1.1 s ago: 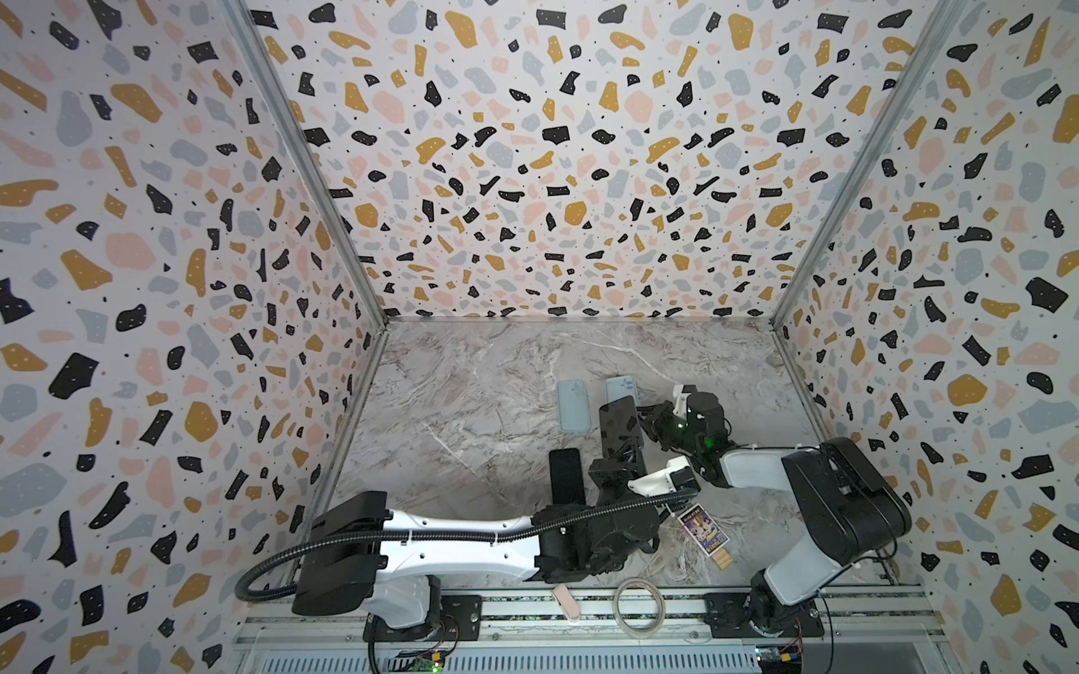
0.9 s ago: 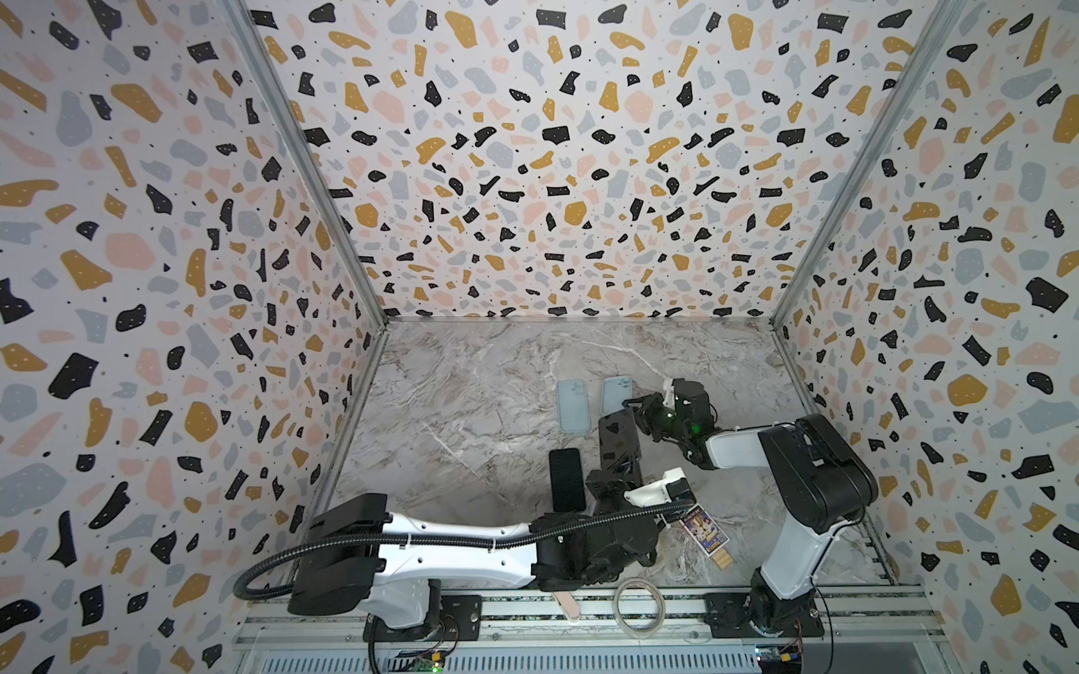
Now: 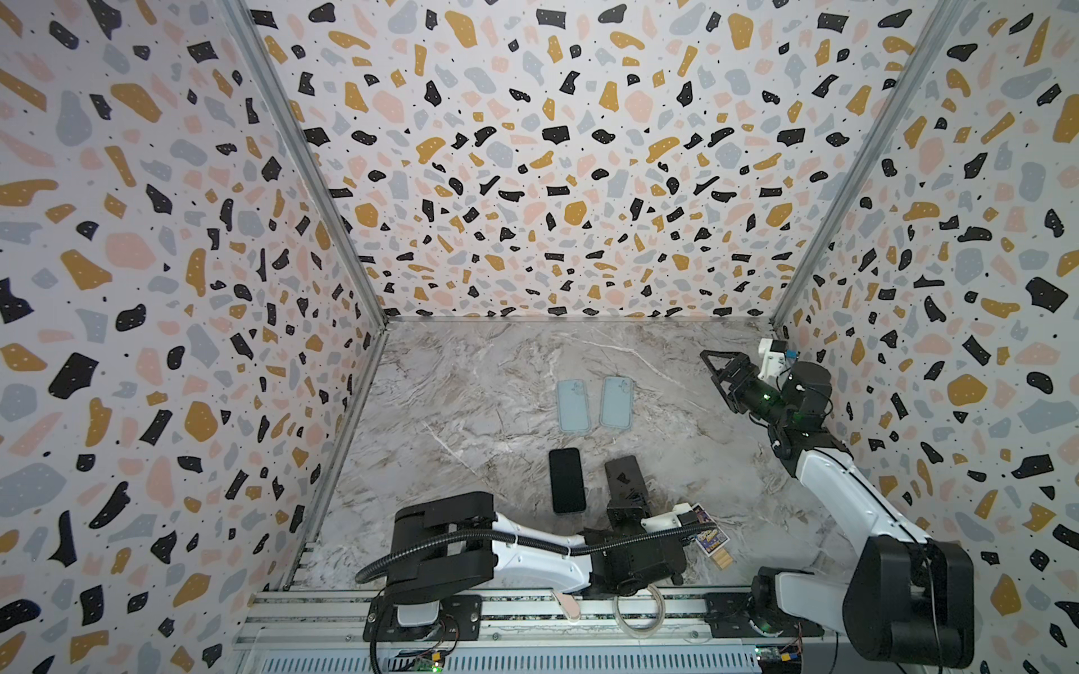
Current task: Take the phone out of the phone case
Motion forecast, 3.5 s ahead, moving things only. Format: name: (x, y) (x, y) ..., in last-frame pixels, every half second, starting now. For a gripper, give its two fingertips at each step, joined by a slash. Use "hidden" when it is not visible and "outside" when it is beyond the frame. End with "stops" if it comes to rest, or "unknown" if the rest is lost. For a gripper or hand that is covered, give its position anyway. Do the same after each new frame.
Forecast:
robot's left gripper: (639, 488)/(639, 491) (635, 482)/(636, 485) (629, 479)/(633, 493) (625, 471)/(636, 500) (599, 432)/(631, 462) (381, 423)/(431, 400) (402, 438)/(449, 426) (405, 427)/(451, 417)
robot's right gripper: (701, 354)/(711, 376) (702, 374)/(711, 392) (703, 377)/(710, 395) (701, 380)/(709, 398) (706, 383)/(719, 397) (713, 436)/(754, 444) (705, 424)/(751, 424) (709, 407)/(752, 409)

